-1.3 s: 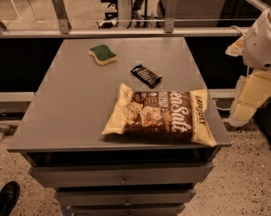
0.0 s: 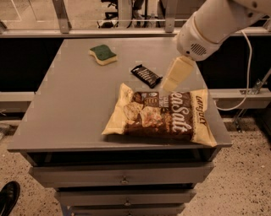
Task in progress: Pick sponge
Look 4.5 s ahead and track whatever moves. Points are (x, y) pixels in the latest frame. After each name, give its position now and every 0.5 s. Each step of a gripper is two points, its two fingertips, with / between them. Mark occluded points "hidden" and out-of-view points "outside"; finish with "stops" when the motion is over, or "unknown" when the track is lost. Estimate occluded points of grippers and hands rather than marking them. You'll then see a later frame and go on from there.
green and yellow sponge: (103, 55) (103, 55) (103, 55) (103, 55) (103, 55) (103, 55) (103, 55) (103, 55) (105, 51) (106, 48)
robot gripper: (165, 92)/(175, 40) (150, 87)/(165, 39) (136, 82)/(156, 39) (119, 76)/(143, 39) (99, 67)/(123, 40) (96, 67)/(120, 43) (94, 67)/(118, 45) (96, 66)/(113, 49) (100, 61)/(112, 48) (103, 57)/(113, 46)

